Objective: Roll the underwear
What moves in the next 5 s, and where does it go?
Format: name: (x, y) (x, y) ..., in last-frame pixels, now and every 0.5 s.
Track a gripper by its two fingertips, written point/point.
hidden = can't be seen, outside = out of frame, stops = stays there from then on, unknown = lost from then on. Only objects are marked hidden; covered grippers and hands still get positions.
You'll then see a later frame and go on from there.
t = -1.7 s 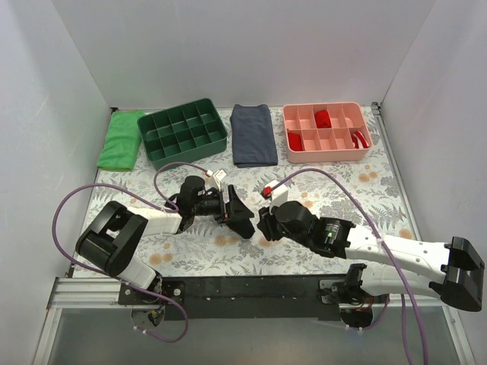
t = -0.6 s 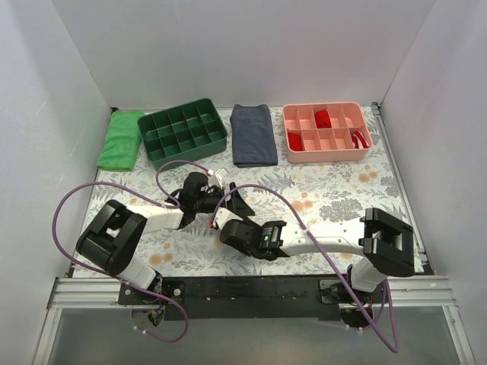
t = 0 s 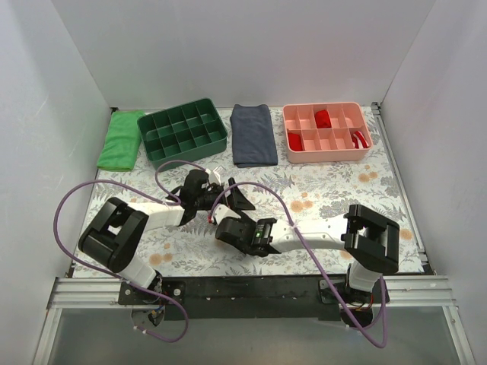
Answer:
robot's left gripper: (241, 218)/(254, 209) (242, 214)/(255, 205) (242, 212)/(255, 202) (244, 212)/(257, 203) (246, 211)/(259, 202) (251, 217)/(264, 209) (243, 225)/(256, 216) (243, 224)/(257, 215) (245, 224)/(257, 216) (249, 214)/(261, 207) (196, 182)/(211, 168)
robot's right gripper: (243, 238)/(251, 227) (240, 239)/(248, 229) (235, 241)/(248, 228) (233, 243)/(248, 230) (235, 243)/(251, 229) (236, 248)/(250, 233) (238, 241)/(253, 225) (237, 224)/(256, 210) (255, 213)/(278, 206) (268, 217)/(291, 213) (250, 224)/(271, 215)

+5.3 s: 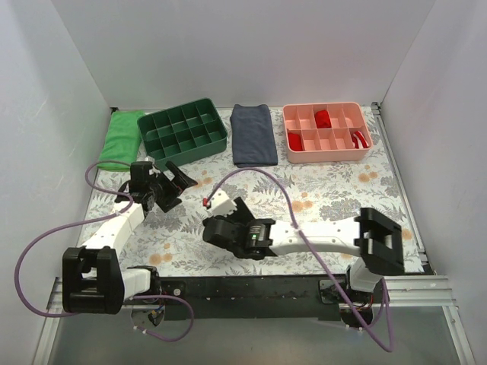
black underwear: hidden hidden hidden hidden hidden (240, 221) (243, 223) (245, 225) (247, 228) stops
robot's left gripper: (181, 199)/(196, 182) (179, 208)/(193, 190) (180, 209)/(195, 191) (181, 209)/(195, 191) (182, 209)/(196, 191) (188, 207)/(201, 191) (200, 208)/(212, 195) (225, 210)/(237, 201) (238, 213)/(248, 204) (241, 217)/(249, 206) (243, 218)/(251, 207)
robot's right gripper: (222, 227)/(241, 214) (213, 230)/(228, 215) (214, 231)/(229, 217) (221, 233)/(232, 223) (228, 228)/(231, 226) (237, 224)/(240, 223) (242, 225)/(244, 225) (245, 229)/(247, 230) (246, 229)/(248, 229) (246, 229)/(248, 230) (248, 228)/(254, 230)

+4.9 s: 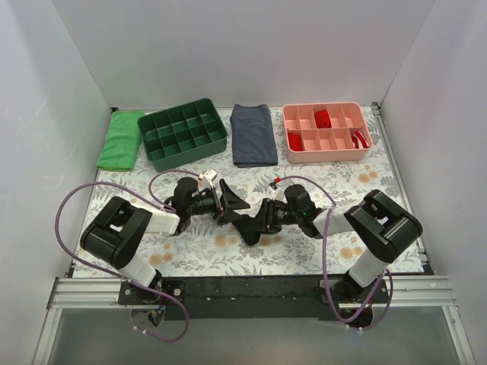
robot's left gripper: (243, 217)/(250, 206) (245, 220)/(254, 210) (245, 219)/(255, 209) (246, 208)/(256, 198) (246, 224)/(255, 214) (250, 221)/(260, 212) (254, 221)/(265, 213) (256, 219)/(267, 210) stops
robot's right gripper: (246, 228)/(250, 230) (253, 226)/(260, 227) (255, 227)/(256, 227) (255, 228)/(255, 228) (254, 228)/(254, 229) (254, 228)/(254, 229) (258, 227)/(263, 228) (271, 227)/(281, 227) (262, 223)/(273, 217) (261, 235)/(272, 223) (255, 238)/(264, 225)

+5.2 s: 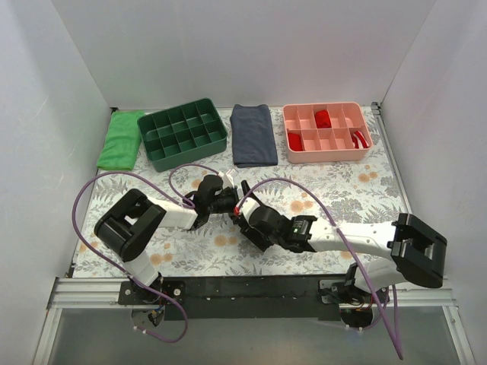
black underwear: (255, 227) hidden hidden hidden hidden (250, 231) (253, 230) (247, 197) (211, 138) (199, 128) (194, 128)
robot's left gripper: (257, 218)/(268, 210) (256, 218)/(268, 209) (256, 217)/(268, 209) (256, 217)/(267, 208) (253, 215)/(268, 205) (237, 210)/(253, 197) (221, 186)/(239, 173) (184, 176)/(202, 160) (171, 180)/(188, 162) (171, 181)/(188, 163) (171, 186)/(188, 167)
robot's right gripper: (255, 238)/(265, 225) (257, 238)/(266, 226) (260, 234)/(260, 234) (258, 235)/(260, 233) (255, 235)/(257, 233) (258, 242)/(260, 240) (264, 236)/(267, 234) (251, 198)/(254, 196) (215, 138)/(218, 137) (208, 133)/(210, 132) (201, 134)/(204, 133)

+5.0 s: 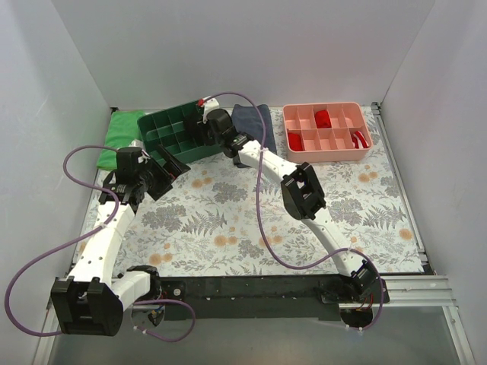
black underwear: (194, 128) (198, 135) (197, 132) (201, 116) (206, 130) hidden hidden hidden (198, 145) (203, 146) (214, 152)
green divided tray: (183, 135) (187, 137) (190, 141) (190, 141) (190, 141) (189, 142) (189, 144) (189, 144) (184, 148) (187, 150) (196, 153)
robot's left gripper: (171, 185)/(188, 167) (172, 186)/(188, 168) (168, 175)/(185, 157) (159, 152)/(172, 133) (163, 160)/(176, 141) (166, 162)/(177, 143) (169, 165)/(179, 146) (170, 165)/(180, 146) stops
robot's right gripper: (202, 134)/(204, 133) (207, 145)/(210, 145) (208, 141)/(210, 140) (210, 126)/(212, 126) (215, 138)/(217, 138) (216, 145)/(219, 144) (215, 149)/(218, 148) (207, 152)/(210, 151) (204, 155)/(207, 154) (212, 158)/(214, 157) (216, 164)/(223, 162)

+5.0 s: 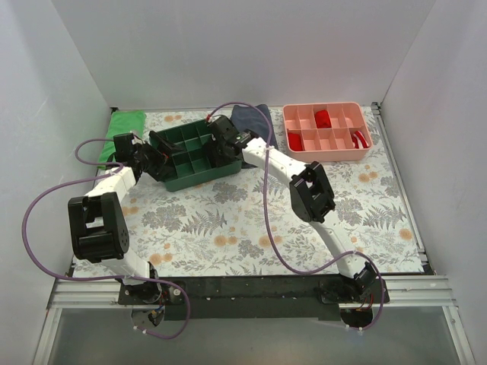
robot's right gripper: (217, 164)/(221, 162) (214, 159)/(225, 155) (206, 145)/(218, 140) (208, 156)/(220, 150) (213, 152)/(221, 149) (211, 148)/(221, 144) (209, 146)/(220, 142) (215, 148)/(217, 148) (212, 152)/(217, 150) (200, 145)/(218, 135) (228, 149)/(233, 147)

